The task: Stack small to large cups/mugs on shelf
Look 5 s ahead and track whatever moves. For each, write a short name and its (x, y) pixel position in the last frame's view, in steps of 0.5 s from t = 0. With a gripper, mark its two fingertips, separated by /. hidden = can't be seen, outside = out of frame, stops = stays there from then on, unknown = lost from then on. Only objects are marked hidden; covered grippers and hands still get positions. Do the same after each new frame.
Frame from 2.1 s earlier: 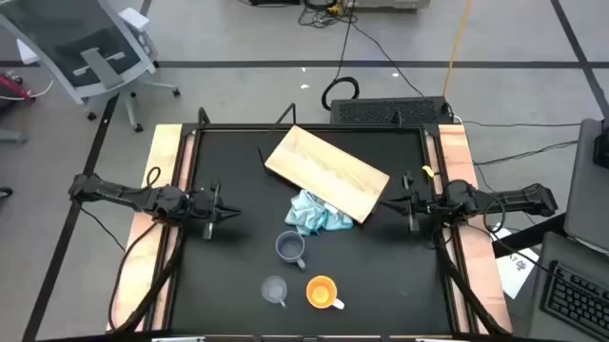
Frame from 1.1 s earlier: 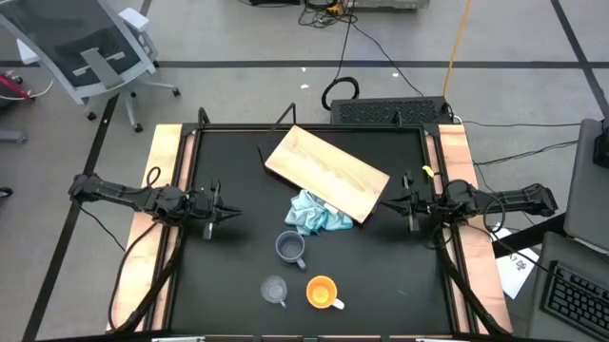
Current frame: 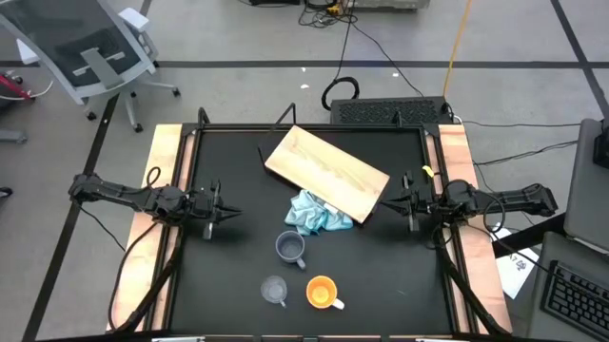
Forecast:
right gripper: (380, 203)/(380, 201) (380, 203)/(380, 201) (380, 203)/(380, 201) (380, 203)/(380, 201) (380, 203)/(380, 201) (381, 202)/(381, 200) (381, 202)/(381, 200) (387, 205)/(387, 203) (384, 211)/(384, 209) (365, 221)/(365, 219) (347, 231)/(347, 229)

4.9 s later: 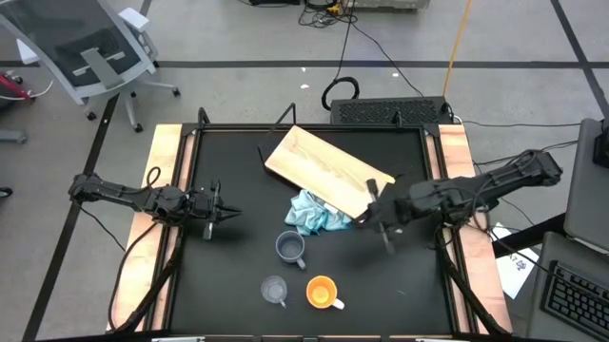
right gripper: (351, 225)/(351, 223) (329, 254)/(328, 252) (320, 269)/(319, 268) (315, 271)/(313, 268) (318, 268)/(315, 263) (322, 275)/(317, 261) (321, 278)/(316, 262) (321, 282)/(315, 263) (322, 283)/(316, 265) stops

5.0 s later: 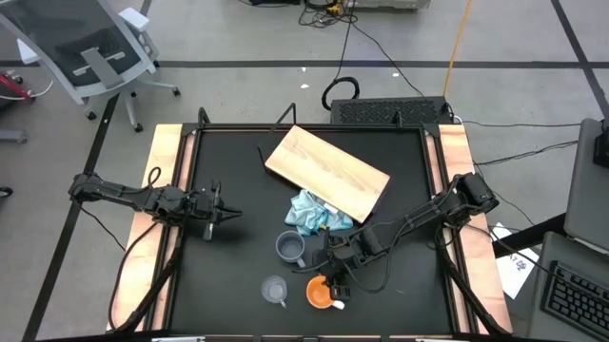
white mug with orange interior: (324, 293) (324, 293) (326, 291) (322, 287) (323, 270) (325, 253) (330, 245) (328, 229) (320, 204) (313, 178) (307, 155)
right gripper: (322, 283)/(317, 268) (322, 281)/(318, 270) (323, 278)/(321, 274) (318, 274)/(316, 270) (321, 256)/(319, 252) (323, 239)/(321, 235) (328, 230)/(326, 226) (325, 215)/(324, 210) (317, 193)/(315, 188) (309, 170)/(307, 165) (302, 150)/(299, 146)

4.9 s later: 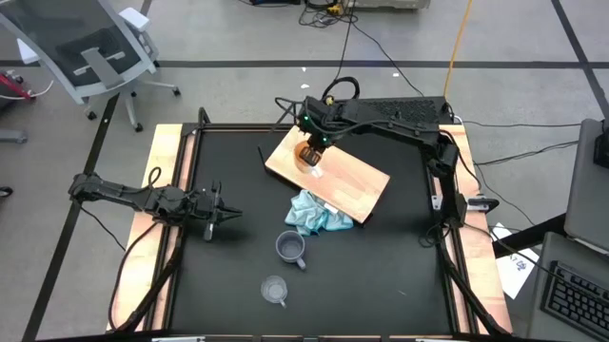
right gripper: (302, 152)/(300, 147) (301, 145)/(298, 140) (301, 143)/(298, 139) (301, 146)/(299, 142) (301, 146)/(298, 143) (301, 147)/(298, 143) (302, 148)/(296, 142) (304, 149)/(295, 141) (306, 136)/(296, 124) (322, 157)/(318, 149) (346, 198)/(346, 195)

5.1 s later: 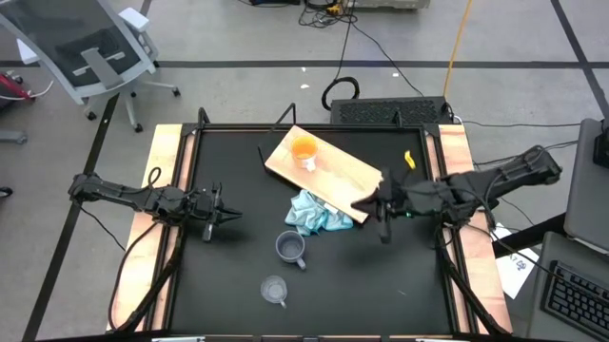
left gripper: (243, 216)/(243, 214) (243, 216)/(243, 214) (242, 215)/(242, 213) (242, 214)/(242, 212) (242, 214)/(242, 212) (241, 210)/(241, 209) (238, 194)/(238, 193) (256, 175)/(256, 173) (286, 160)/(286, 158) (302, 150)/(303, 149) (299, 150)/(300, 148)
right gripper: (351, 206)/(351, 204) (361, 233)/(361, 231) (374, 234)/(374, 232) (384, 225)/(384, 223) stops

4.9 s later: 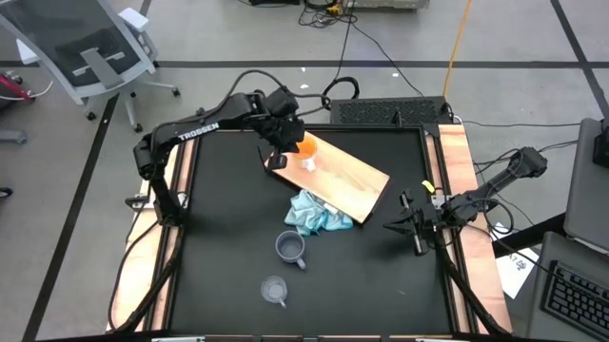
left gripper: (299, 152)/(300, 150) (300, 143)/(301, 142) (297, 150)/(300, 145) (297, 160)/(304, 148) (298, 161)/(305, 149) (295, 162)/(304, 150) (295, 163)/(304, 150) (295, 164)/(304, 151) (294, 164)/(302, 152) stops

